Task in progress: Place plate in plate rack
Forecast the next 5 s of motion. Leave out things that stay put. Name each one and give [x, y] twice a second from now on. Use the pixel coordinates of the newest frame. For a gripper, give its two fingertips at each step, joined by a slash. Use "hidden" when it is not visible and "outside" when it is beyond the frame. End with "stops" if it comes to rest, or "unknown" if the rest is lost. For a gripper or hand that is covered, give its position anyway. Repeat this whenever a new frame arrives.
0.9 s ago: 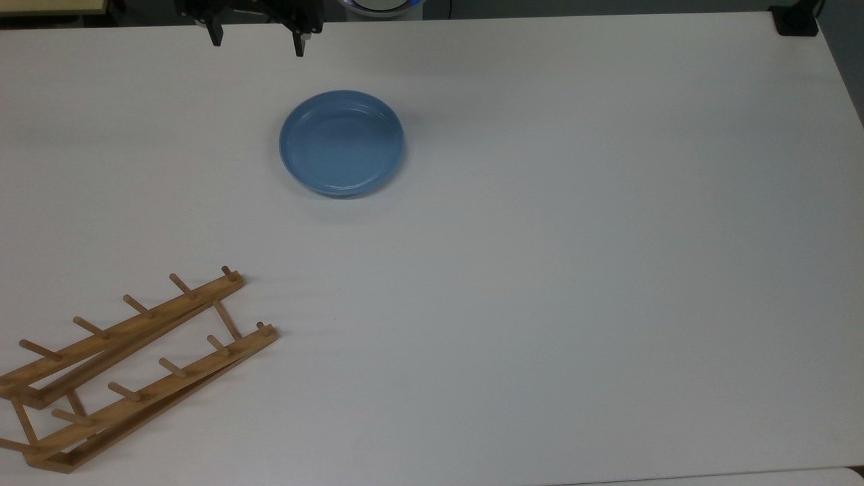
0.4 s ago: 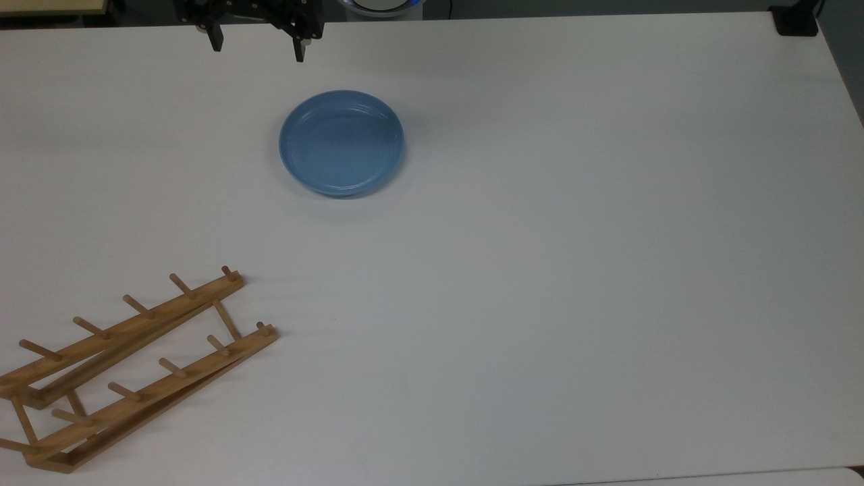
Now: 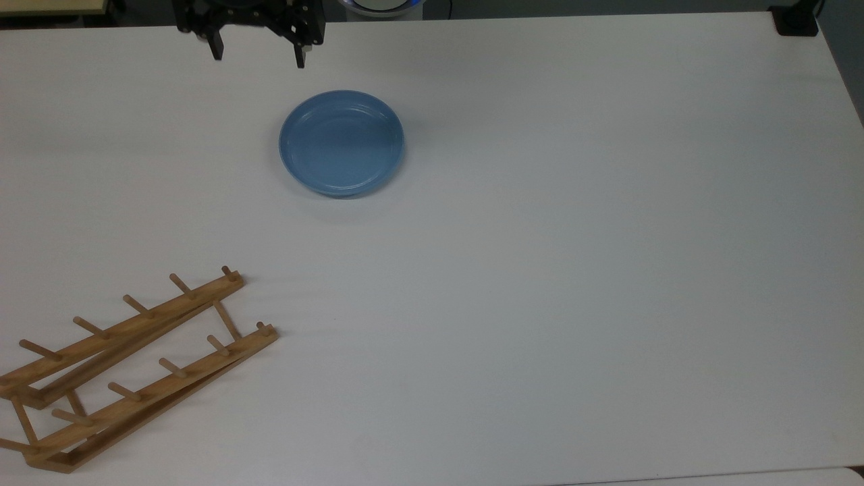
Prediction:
blue plate: [342, 143] [342, 143] [342, 143] [340, 144] [332, 154] [308, 169] [217, 201] [105, 244] [54, 271] [57, 293] [70, 311]
black two-finger gripper: [219, 59]/[301, 68] [242, 132]/[310, 114] [246, 162]/[297, 141] [278, 165]/[292, 157] [269, 171]/[278, 167] [235, 176]/[244, 174] [125, 176]/[138, 176] [17, 192]/[27, 194] [0, 207]/[0, 210] [0, 227]/[1, 231] [5, 246]/[12, 249]

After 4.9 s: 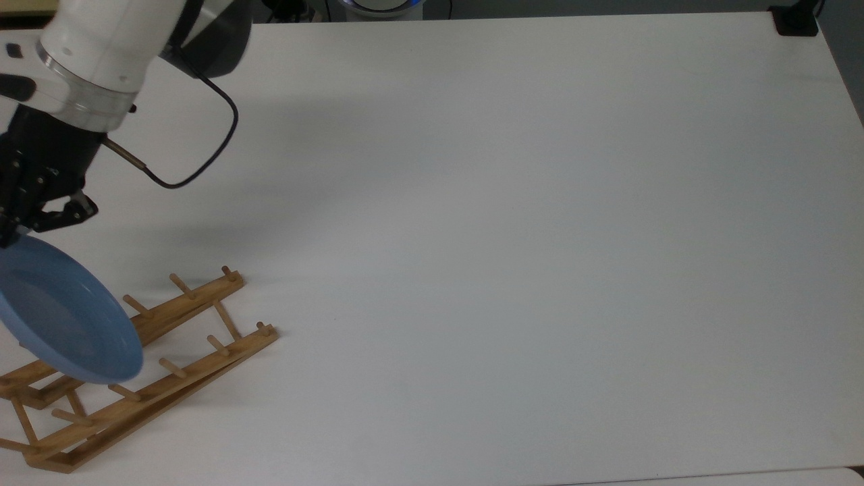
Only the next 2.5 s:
blue plate: [65, 308] [110, 334] [120, 335] stops
black two-finger gripper: [0, 243]/[7, 246] [40, 268]/[54, 276] [19, 253]/[79, 289] [44, 234]/[116, 288] [141, 175]/[217, 218] [217, 71]/[299, 84]

